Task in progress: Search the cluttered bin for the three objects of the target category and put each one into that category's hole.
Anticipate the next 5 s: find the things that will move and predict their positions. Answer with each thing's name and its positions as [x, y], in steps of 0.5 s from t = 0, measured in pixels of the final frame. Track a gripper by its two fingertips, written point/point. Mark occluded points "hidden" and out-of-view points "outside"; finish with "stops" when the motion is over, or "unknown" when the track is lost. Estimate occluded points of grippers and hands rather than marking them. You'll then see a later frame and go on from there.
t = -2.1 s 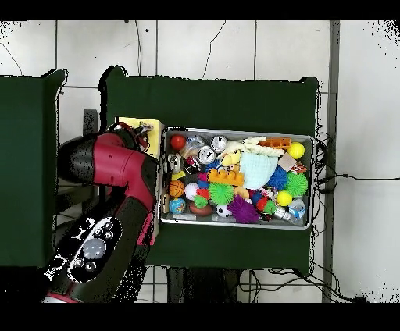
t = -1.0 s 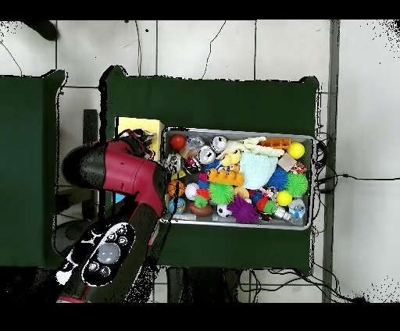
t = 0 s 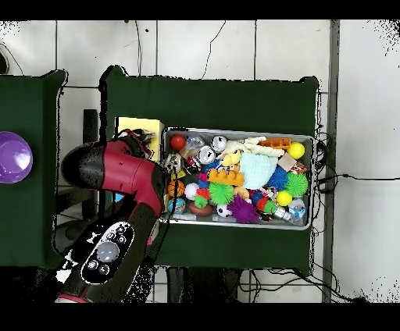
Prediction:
gripper: [148, 138]/[148, 138] [144, 137]/[144, 137] [145, 135]/[145, 135] [140, 134]/[143, 138] stops

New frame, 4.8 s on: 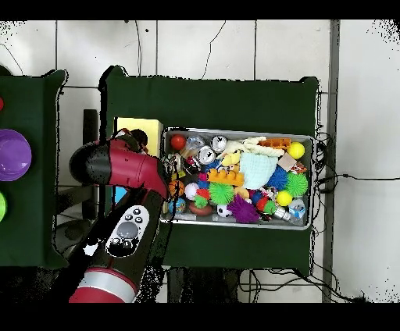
gripper: [138, 133]/[146, 140] [144, 139]/[144, 139] [145, 140]/[145, 140] [138, 144]/[138, 144] [131, 153]/[131, 153] [147, 150]/[147, 150] [185, 156]/[185, 156] [209, 169]/[209, 169] [221, 177]/[221, 177] [239, 184]/[239, 184] [252, 187]/[252, 187]

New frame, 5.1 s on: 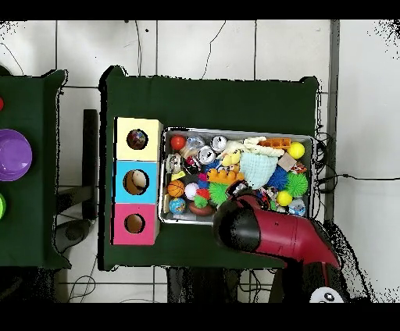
gripper: [253, 187]/[253, 187] [253, 187]/[253, 187] [256, 189]/[256, 189] [258, 189]/[258, 189] [262, 187]/[262, 187] [267, 180]/[267, 180] [263, 178]/[268, 181] [254, 176]/[265, 182] [254, 174]/[265, 180] [270, 171]/[280, 178] [273, 173]/[283, 179]

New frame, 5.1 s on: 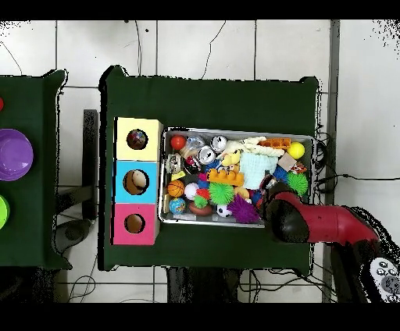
gripper: [270, 173]/[280, 178] [253, 171]/[263, 176] [282, 183]/[291, 190] [296, 194]/[305, 201] [272, 194]/[281, 199] [265, 198]/[274, 203] [258, 203]/[267, 207] [256, 199]/[265, 204] [265, 199]/[274, 204] [262, 198]/[271, 203] [247, 190]/[257, 193]

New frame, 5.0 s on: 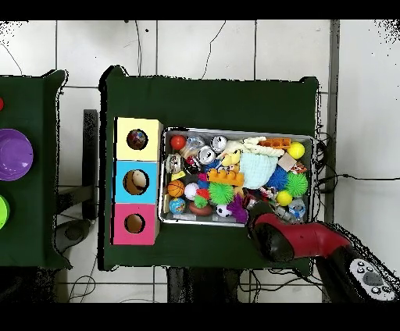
multicolored dotted cloth: [270, 194] [270, 194] [270, 194] [271, 194] [272, 194] [273, 194] [275, 194] [277, 194] [280, 195] stops
gripper: [247, 190]/[257, 194] [250, 185]/[259, 189] [254, 185]/[263, 189] [255, 184]/[264, 188] [257, 184]/[266, 189] [259, 183]/[268, 188] [261, 183]/[269, 188] [265, 184]/[273, 190] [273, 186]/[281, 192] [275, 187]/[283, 193] [269, 187]/[275, 191]

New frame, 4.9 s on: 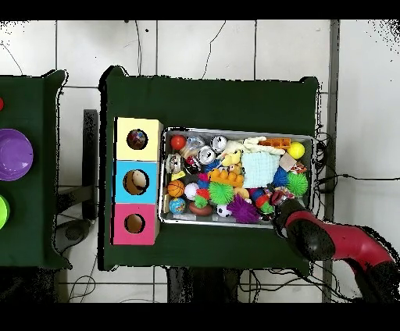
multicolored dotted cloth: [281, 195] [279, 195] [278, 196] [279, 198] [279, 199] [269, 196] [247, 191] [225, 190] [201, 190] [179, 189] [157, 182]
gripper: [271, 186]/[279, 192] [267, 191]/[267, 191] [265, 192]/[265, 192] [273, 194]/[273, 194] [277, 195]/[277, 195] [266, 194]/[266, 194] [241, 183]/[241, 183] [215, 186]/[215, 186] [191, 188]/[191, 188] [168, 186]/[168, 186] [142, 176]/[142, 176]

